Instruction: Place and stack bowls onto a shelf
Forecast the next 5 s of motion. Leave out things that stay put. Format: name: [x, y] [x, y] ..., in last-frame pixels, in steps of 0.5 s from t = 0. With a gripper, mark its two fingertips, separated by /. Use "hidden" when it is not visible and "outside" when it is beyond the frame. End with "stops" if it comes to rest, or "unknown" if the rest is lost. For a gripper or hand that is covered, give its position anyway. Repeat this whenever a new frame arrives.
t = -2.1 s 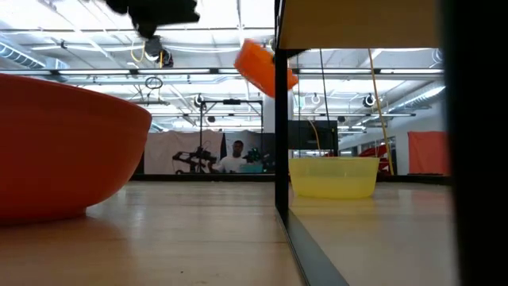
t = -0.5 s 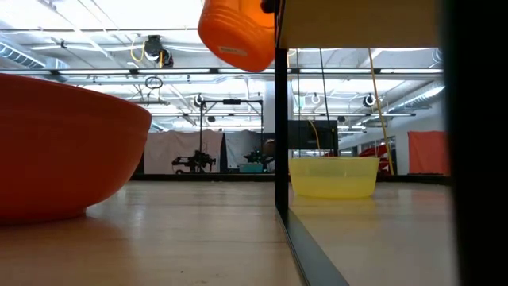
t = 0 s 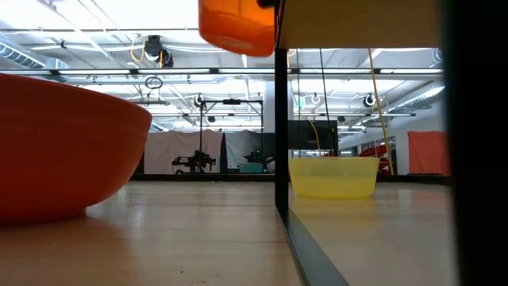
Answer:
robot's right gripper: [254, 11]/[254, 11] outside outside outside outside outside outside outside outside outside outside

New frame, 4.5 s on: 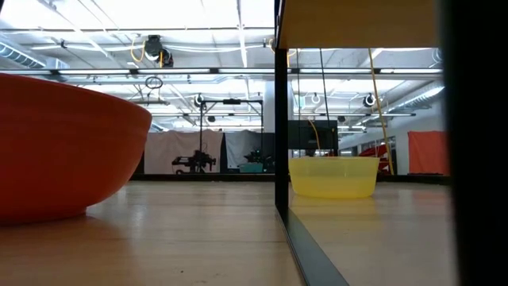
large red bowl: [63, 147] [63, 147] [63, 147] [63, 147] [63, 147] [63, 147] [65, 142] [75, 118] [166, 24] [187, 17] [187, 16]

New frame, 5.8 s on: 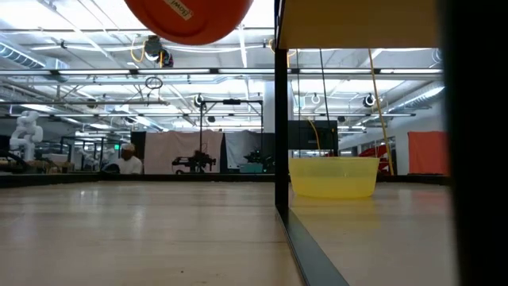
large red bowl: [189, 13] [222, 10] [254, 7] [274, 5] hidden hidden hidden hidden hidden hidden hidden

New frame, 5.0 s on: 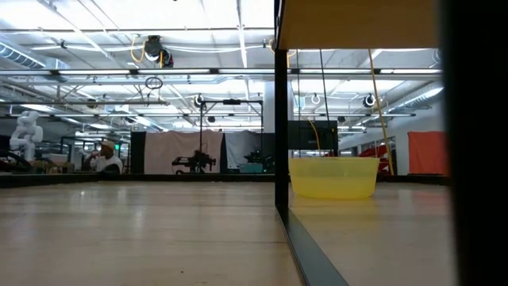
robot's left gripper: outside outside outside outside outside outside outside outside outside [290, 19]/[294, 11] [278, 70]/[280, 66]

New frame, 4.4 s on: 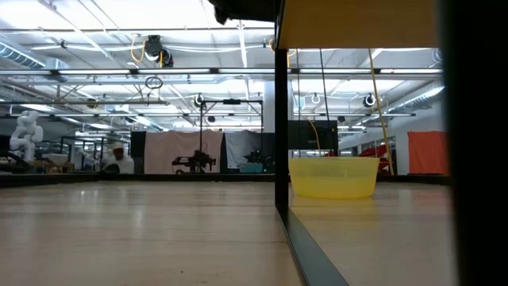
yellow plastic bowl: [333, 177] [333, 177] [333, 177] [333, 177] [333, 177] [320, 151] [300, 95] [296, 50] [301, 43] [310, 50] [305, 21]
robot's left gripper: [285, 16]/[290, 9] [282, 61]/[284, 56] [269, 85]/[270, 81] [267, 80]/[267, 75] [264, 85]/[264, 81] [262, 88]/[262, 83] [271, 37]/[281, 34] outside [278, 7]/[262, 26] [280, 25]/[274, 31] [283, 21]/[282, 22]
robot's right gripper: outside outside [291, 78]/[291, 78] [325, 141]/[328, 143] [325, 170]/[328, 169] [321, 156]/[321, 156] [304, 80]/[304, 80] [300, 55]/[300, 55] [303, 63]/[303, 63] [306, 67]/[306, 67] [274, 24]/[276, 35]

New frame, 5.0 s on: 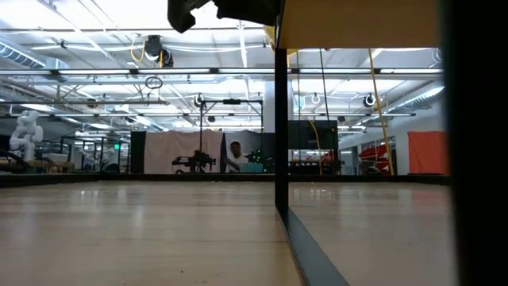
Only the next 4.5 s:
yellow plastic bowl: [305, 21] [286, 2] hidden hidden hidden hidden hidden hidden hidden hidden
robot's left gripper: [283, 21]/[282, 22] outside outside outside outside outside outside outside outside outside
robot's right gripper: [274, 24]/[276, 35] outside outside outside outside outside stops

